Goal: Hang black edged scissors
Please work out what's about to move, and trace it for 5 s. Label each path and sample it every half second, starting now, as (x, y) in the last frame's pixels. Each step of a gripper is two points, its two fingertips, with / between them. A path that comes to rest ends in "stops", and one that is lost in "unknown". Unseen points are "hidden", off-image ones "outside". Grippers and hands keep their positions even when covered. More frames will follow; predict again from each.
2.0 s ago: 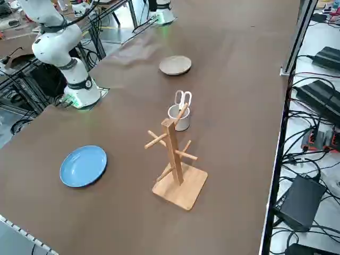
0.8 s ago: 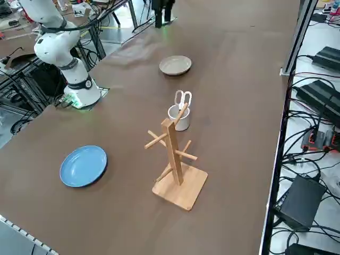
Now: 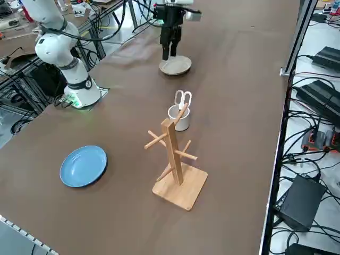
white-handled scissors with black blades: (182, 105) (182, 105) (182, 105) (182, 105) (182, 105) (182, 105) (183, 105) (184, 105) (185, 99) (188, 91) (188, 85)
gripper: (165, 61)/(173, 58) (172, 80)/(177, 78) (176, 85)/(181, 82) (178, 91)/(183, 88) (178, 96)/(182, 93) (178, 99)/(181, 96) (179, 100)/(181, 98) (180, 99)/(181, 99) (182, 97)/(183, 97) (184, 88)/(185, 88) (184, 73)/(185, 73)

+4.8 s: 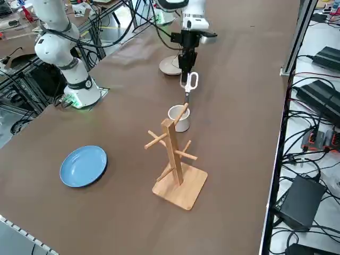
white-handled scissors with black blades: (189, 87) (188, 82) (187, 77) (187, 79) (189, 86) (191, 93) (188, 100) (186, 108) (182, 113) (178, 119) (175, 123)
gripper: (185, 81)/(186, 80) (184, 67)/(185, 66) (183, 66)/(185, 65) (179, 73)/(181, 70) (183, 77)/(185, 75) (184, 86)/(186, 83) (180, 96)/(183, 93) (178, 100)/(180, 97) (176, 104)/(178, 101) (173, 109)/(175, 107) (167, 117)/(169, 114)

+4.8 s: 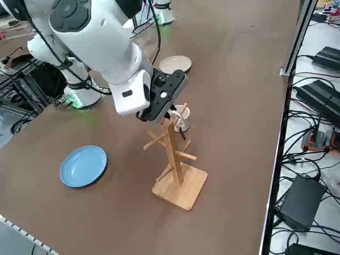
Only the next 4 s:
white-handled scissors with black blades: (176, 122) (174, 125) (172, 129) (170, 132) stops
gripper: (169, 115)/(171, 112) (165, 119)/(167, 116) (163, 123)/(166, 119) (158, 127)/(172, 106) (162, 102)/(177, 79) (161, 73)/(174, 51) (161, 39)/(173, 21) (153, 21)/(164, 6) (153, 17)/(162, 8)

